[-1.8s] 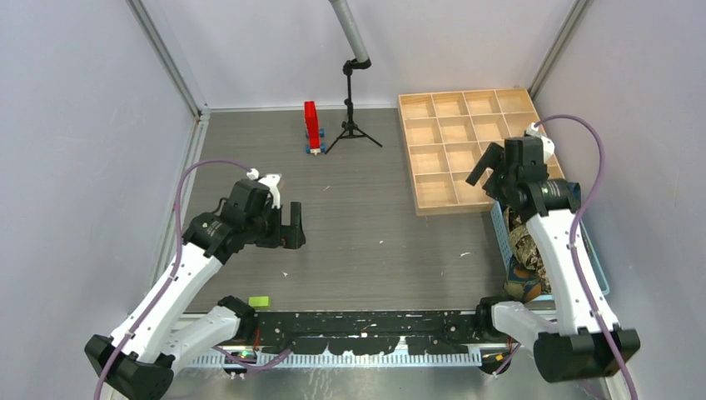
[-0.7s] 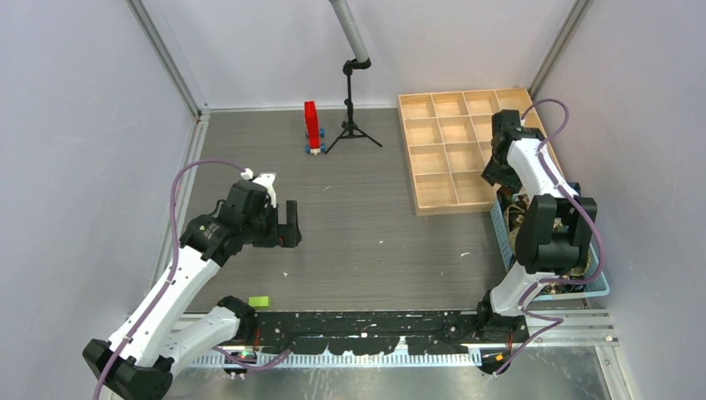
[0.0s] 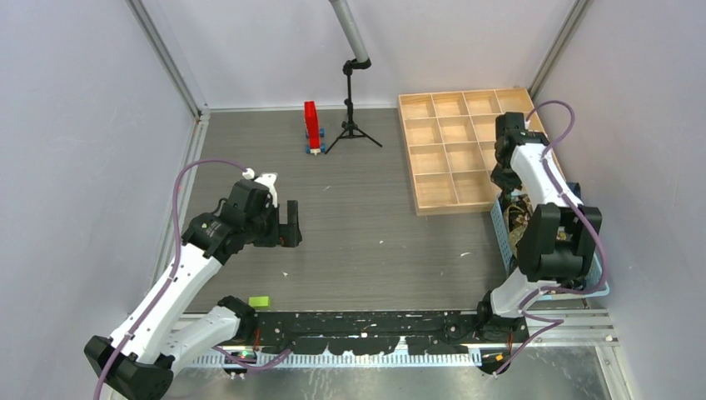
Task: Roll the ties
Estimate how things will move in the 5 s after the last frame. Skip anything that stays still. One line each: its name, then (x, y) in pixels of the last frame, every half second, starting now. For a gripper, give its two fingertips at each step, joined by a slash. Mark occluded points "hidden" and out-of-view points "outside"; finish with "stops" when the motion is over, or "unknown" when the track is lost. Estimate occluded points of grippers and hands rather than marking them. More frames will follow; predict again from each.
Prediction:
orange and green patterned tie: (523, 256) (525, 226) (527, 197) (529, 157) (518, 131) (501, 120) (473, 112) (415, 108) (395, 161) (380, 194) (364, 210)
robot's left gripper: (268, 235)/(301, 236) (268, 236)/(301, 237) (267, 235)/(301, 236) (266, 235)/(300, 236) (266, 235)/(300, 236) (266, 235)/(299, 235) (265, 234)/(299, 235) (265, 234)/(299, 235) (265, 234)/(299, 235) (265, 234)/(299, 235) (254, 232)/(289, 230)
robot's right gripper: (509, 191)/(509, 191) (530, 166)/(530, 166) (559, 121)/(559, 121) (556, 61)/(557, 61) outside outside outside outside (356, 122)/(357, 122) (334, 200)/(334, 200) (308, 238)/(331, 237)

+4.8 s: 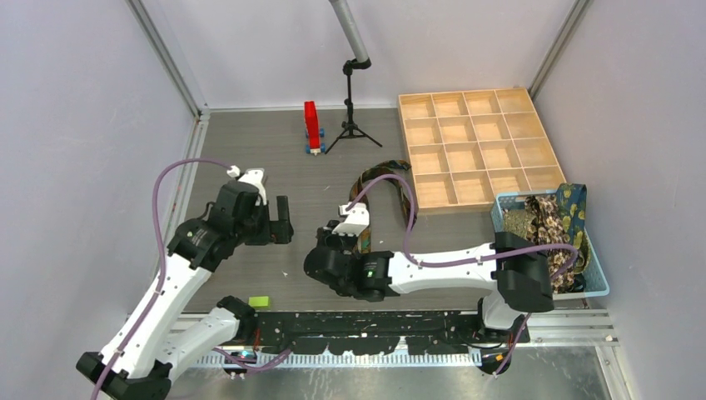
orange and green patterned tie: (367, 203) (359, 221) (356, 230) (356, 230) (357, 230) (361, 232) (360, 225) (342, 235) (341, 236) (343, 235) (350, 233)
robot's left gripper: (257, 230)/(293, 230) (262, 238)/(295, 234) (281, 254)/(312, 248) (287, 257)/(316, 246) (298, 265)/(326, 249) (324, 261)/(325, 260) (287, 209)/(288, 208) (237, 247)/(259, 227) (236, 239)/(263, 218) (294, 238)/(312, 232) (298, 271)/(312, 267)
robot's right gripper: (322, 229)/(323, 229) (323, 211)/(350, 209) (346, 193)/(376, 193) (350, 189)/(374, 191) (358, 195)/(369, 196) (368, 199)/(371, 199) (378, 193)/(378, 193) (373, 214)/(373, 214) (364, 221)/(384, 229) (382, 216)/(401, 219) (353, 200)/(361, 200)

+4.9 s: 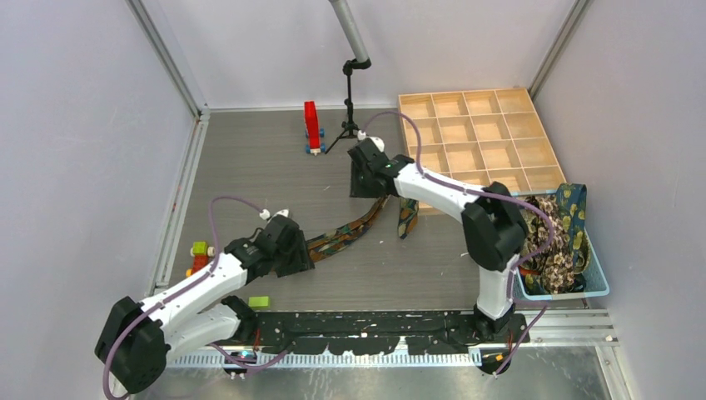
orange and green patterned tie: (350, 232) (350, 238) (351, 261) (353, 262) (353, 262) (353, 261) (353, 259) (342, 259) (333, 257) (332, 259) (337, 265)
robot's left gripper: (299, 268)/(313, 264) (295, 269)/(308, 265) (292, 264)/(304, 260) (294, 242)/(310, 238) (303, 239)/(318, 236) (302, 241)/(318, 239) (301, 242)/(317, 240) (286, 242)/(302, 239) (266, 252)/(282, 245) (268, 256)/(283, 248) (270, 256)/(284, 249)
robot's right gripper: (353, 194)/(362, 194) (369, 224)/(371, 224) (382, 257)/(382, 257) (391, 234)/(417, 246) (419, 241)/(436, 263) (412, 246)/(423, 262) (416, 242)/(416, 242) (370, 244)/(370, 244) (331, 257)/(331, 257) (327, 271)/(341, 266) (333, 250)/(357, 251)

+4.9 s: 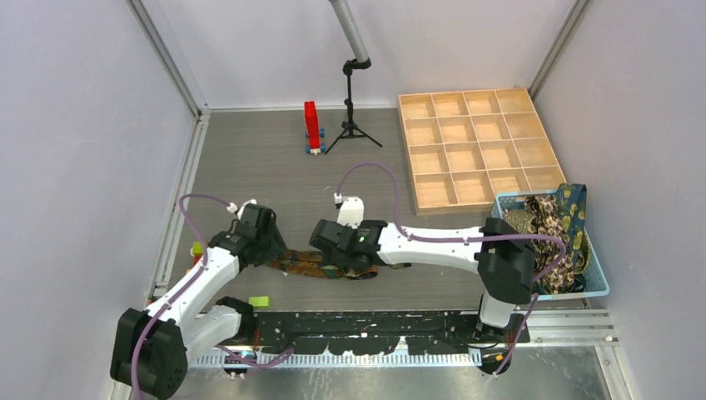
orange and green patterned tie: (336, 265) (342, 265) (347, 269) (353, 272) (361, 275) (369, 279) (370, 285) (364, 297) (361, 303) (367, 300) (374, 275)
robot's right gripper: (329, 254)/(354, 253) (332, 246)/(352, 247) (346, 248)/(346, 248) (396, 240)/(397, 240) (417, 248)/(439, 256) (401, 234)/(412, 237) (412, 271)/(413, 271) (419, 300)/(419, 300) (397, 302)/(398, 302) (397, 301)/(399, 302) (397, 261)/(398, 262)

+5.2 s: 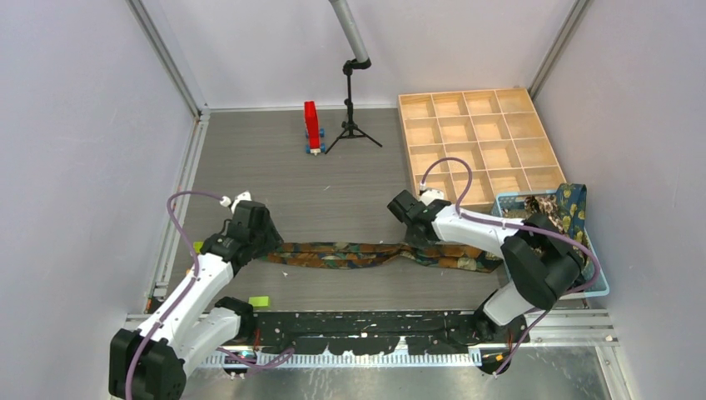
orange and green patterned tie: (375, 255) (375, 255) (374, 250) (373, 235) (373, 232) (373, 232) (376, 234) (381, 237) (378, 240) stops
robot's left gripper: (269, 245)/(280, 239) (258, 242)/(272, 234) (262, 246)/(272, 239) (279, 234)/(286, 228) (275, 210)/(282, 205) (284, 251)/(289, 247) (302, 243)/(306, 240) (307, 235)/(311, 232) (301, 238)/(306, 236) (271, 242)/(276, 238) (268, 242)/(272, 239)
robot's right gripper: (417, 244)/(418, 244) (411, 239)/(417, 240) (404, 257)/(407, 257) (406, 242)/(408, 243) (401, 231)/(407, 231) (353, 194)/(356, 195) (339, 210)/(343, 210) (332, 222)/(336, 222) (337, 230)/(340, 229) (319, 207)/(322, 207) (292, 201)/(293, 201)

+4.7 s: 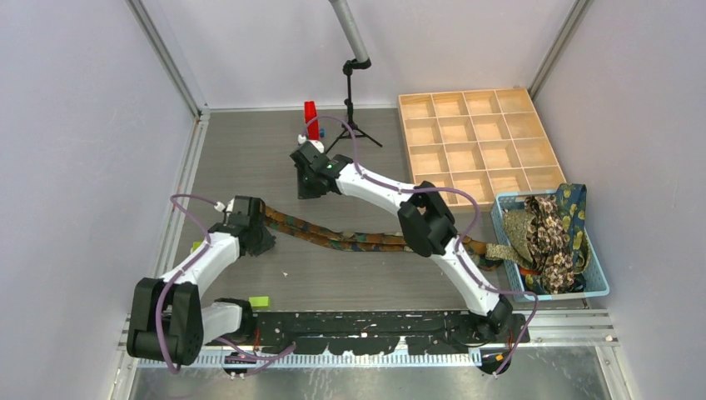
robot's left gripper: (267, 246)/(271, 244) (268, 239)/(271, 237) (265, 237)/(268, 234) (265, 237)/(268, 234) (249, 230)/(255, 225) (239, 236)/(250, 224) (239, 231)/(248, 217) (245, 227)/(247, 224) stops
robot's right gripper: (301, 196)/(303, 196) (287, 206)/(288, 206) (280, 218)/(281, 218) (285, 222)/(286, 222) (287, 226)/(287, 226) (294, 228)/(294, 228) (297, 233)/(297, 233) (303, 233)/(303, 233) (301, 231)/(302, 231) (300, 233)/(300, 233) (279, 223)/(280, 223)

